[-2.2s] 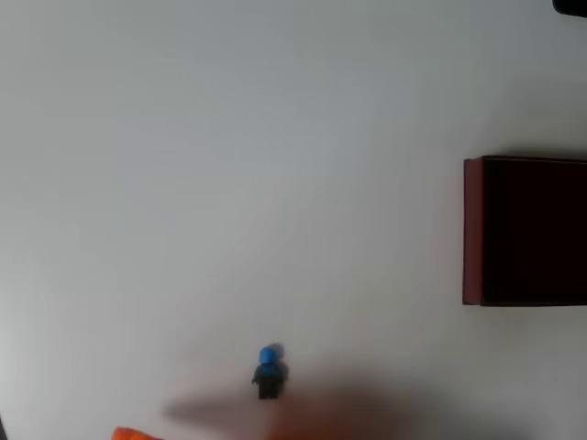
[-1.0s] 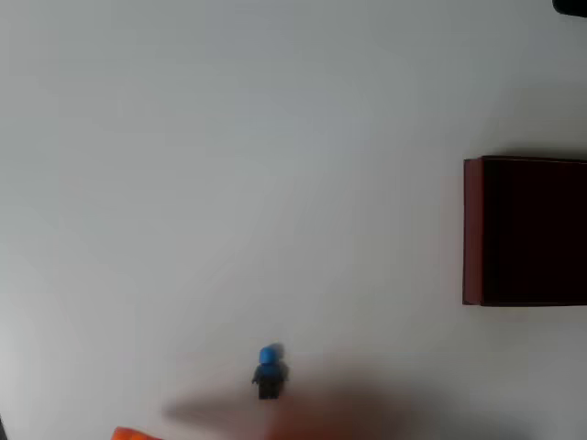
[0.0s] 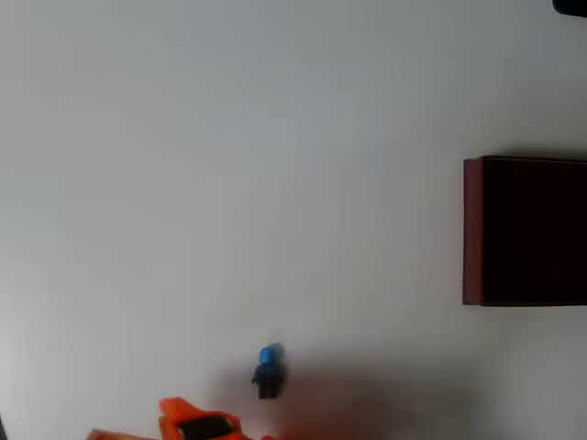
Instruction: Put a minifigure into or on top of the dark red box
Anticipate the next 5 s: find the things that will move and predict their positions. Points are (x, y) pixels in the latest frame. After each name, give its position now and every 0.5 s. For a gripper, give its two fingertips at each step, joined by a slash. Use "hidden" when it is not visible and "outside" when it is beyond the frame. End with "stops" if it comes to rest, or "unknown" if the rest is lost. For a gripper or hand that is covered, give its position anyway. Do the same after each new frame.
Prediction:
gripper: (167, 412)/(168, 404) (207, 380)/(238, 358) (237, 375)/(277, 365) (262, 391)/(303, 391) (256, 402)/(296, 405) (250, 388)/(290, 391) (253, 377)/(292, 379) (249, 364)/(287, 364) (253, 355)/(291, 354) (261, 362)/(298, 362) (261, 362)/(280, 362)

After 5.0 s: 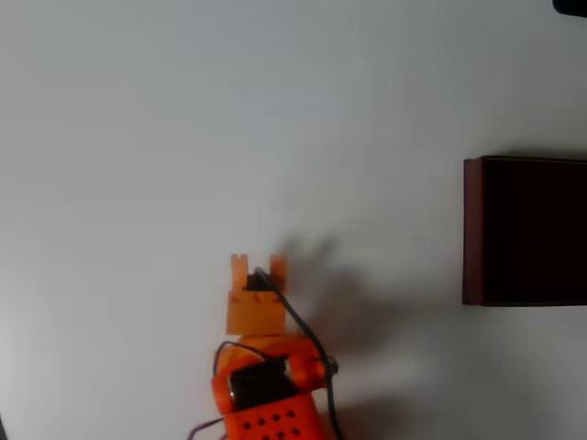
gripper: (261, 362)/(280, 362) (261, 362)/(266, 362) (260, 367)/(294, 368) (258, 386)/(291, 387) (259, 386)/(271, 386) (260, 387)/(260, 387) (256, 394)/(287, 394) (257, 399)/(286, 399) (256, 402)/(266, 402) (257, 406)/(265, 406) (260, 402)/(260, 402)

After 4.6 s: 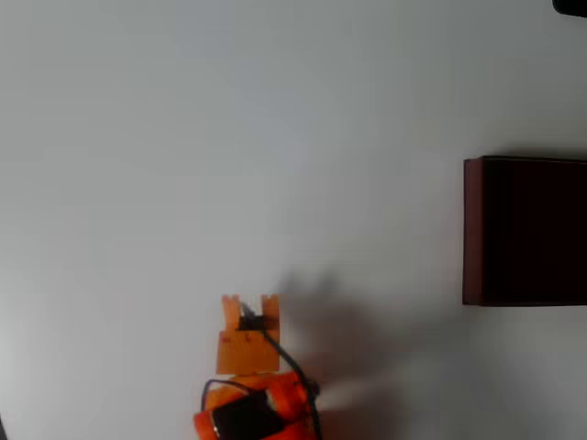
gripper: (261, 408)/(264, 408) (257, 400)/(268, 399) (258, 407)/(295, 408) (247, 415)/(247, 415) (258, 418)/(258, 418) (266, 420)/(266, 420) (242, 379)/(242, 379) (241, 395)/(248, 391) (224, 390)/(243, 370) (242, 395)/(260, 376) (249, 388)/(261, 375)

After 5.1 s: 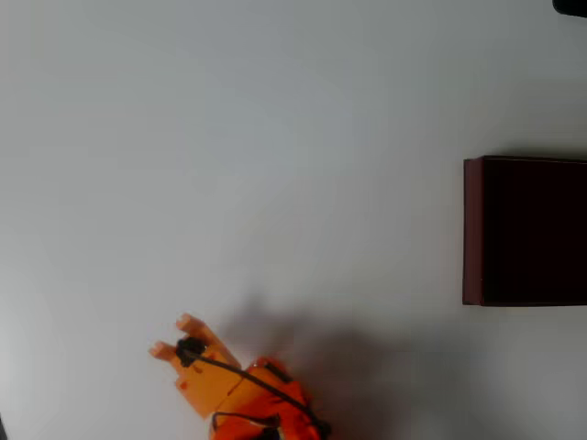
gripper: (248, 388)/(263, 372) (244, 405)/(260, 386) (258, 408)/(266, 399) (260, 406)/(279, 387) (271, 416)/(289, 402) (275, 430)/(282, 425) (264, 411)/(270, 407) (242, 332)/(249, 326) (400, 255)/(408, 250) (504, 242)/(512, 238) (506, 239)/(527, 230)

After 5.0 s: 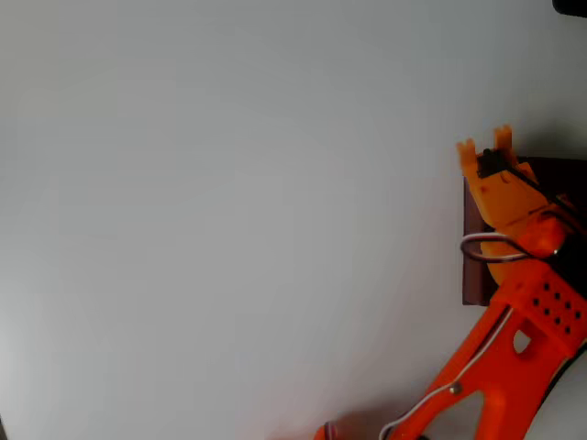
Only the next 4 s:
gripper: (506, 239)/(527, 230) (377, 243)/(383, 240) (244, 269)/(244, 269) (216, 320)/(216, 320) (204, 354)/(204, 354) (198, 358)/(198, 358) stops

